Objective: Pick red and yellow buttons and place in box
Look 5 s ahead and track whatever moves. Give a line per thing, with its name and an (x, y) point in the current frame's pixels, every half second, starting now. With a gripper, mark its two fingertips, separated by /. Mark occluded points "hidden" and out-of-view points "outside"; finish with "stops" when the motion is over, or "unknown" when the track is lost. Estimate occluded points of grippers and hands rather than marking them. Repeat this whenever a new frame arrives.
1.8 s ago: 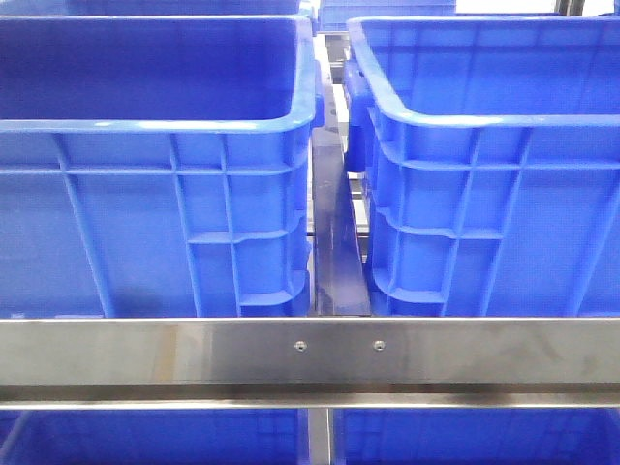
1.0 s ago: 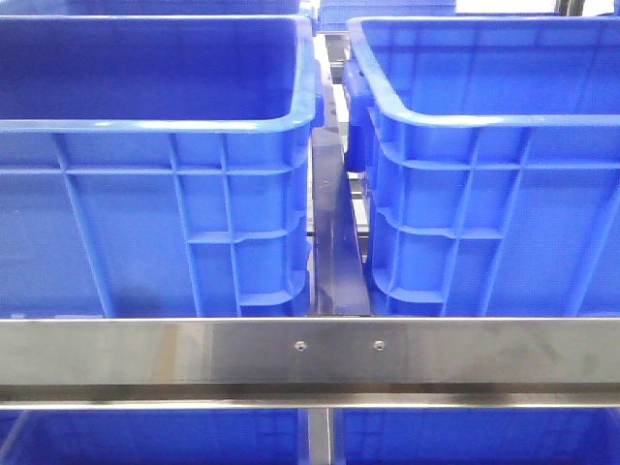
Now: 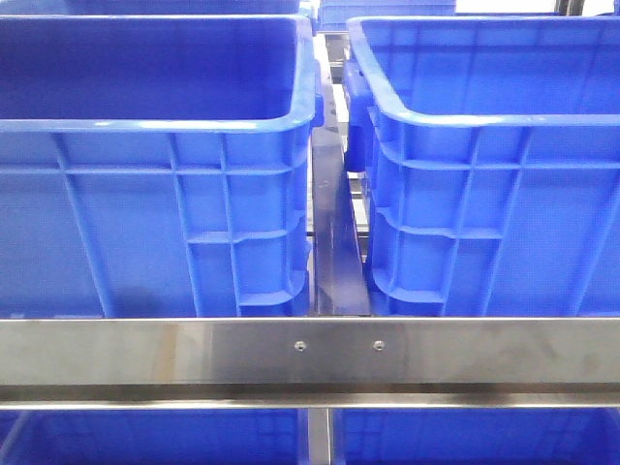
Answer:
left gripper: outside outside (45, 70)/(125, 65) (79, 130)/(156, 125) (113, 179)/(170, 175) (130, 175)/(161, 172) (136, 91)/(170, 83) outside outside outside outside

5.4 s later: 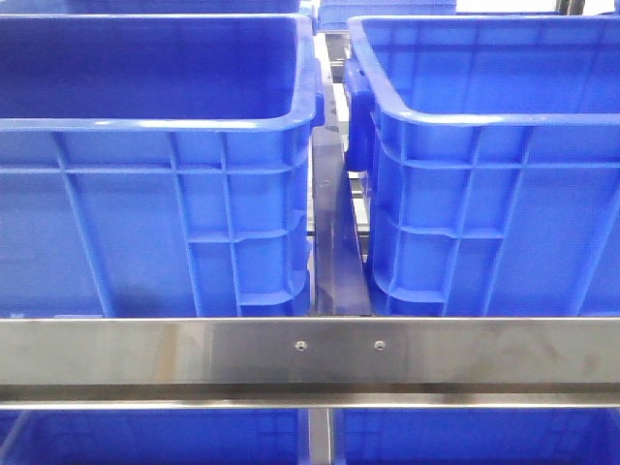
red push button: hidden hidden hidden hidden hidden hidden (589, 2) (593, 59) (562, 104) hidden hidden
right gripper: outside outside outside outside outside outside outside (581, 51)/(605, 57) (542, 104)/(579, 108) (530, 123)/(575, 126) (518, 141)/(572, 145)

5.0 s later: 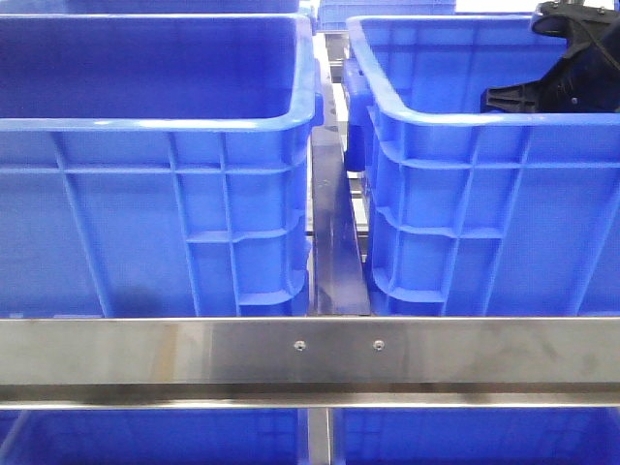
left gripper: outside outside outside outside outside outside outside outside (0, 136)/(16, 131) (0, 187)/(23, 185) (0, 193)/(18, 191)
right gripper: (518, 141)/(572, 145) (511, 112)/(585, 117) outside outside outside outside outside outside outside outside outside

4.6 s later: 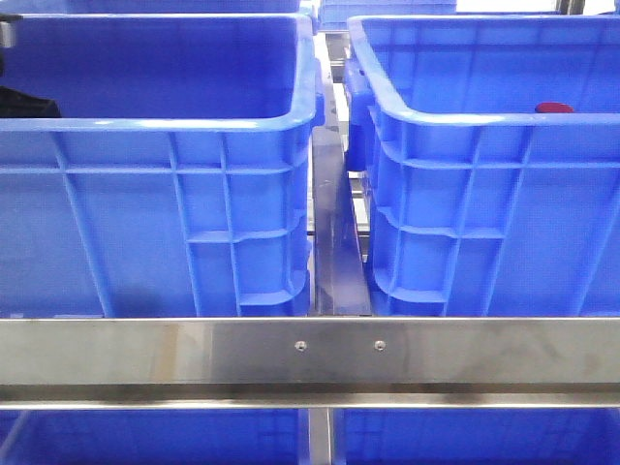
yellow push button: hidden hidden hidden (35, 0) hidden hidden (565, 2) (497, 1) (449, 2) (468, 2) (533, 1)

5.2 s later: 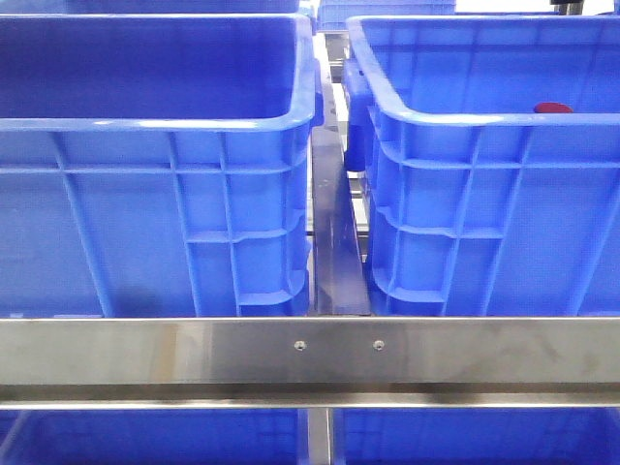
yellow push button: (567, 0) (572, 0) hidden (588, 12) hidden (616, 105) hidden hidden hidden hidden hidden
right gripper: outside outside outside outside outside (607, 91)/(618, 95) (594, 114)/(618, 118) (587, 108)/(618, 112) (593, 80)/(618, 85) outside outside

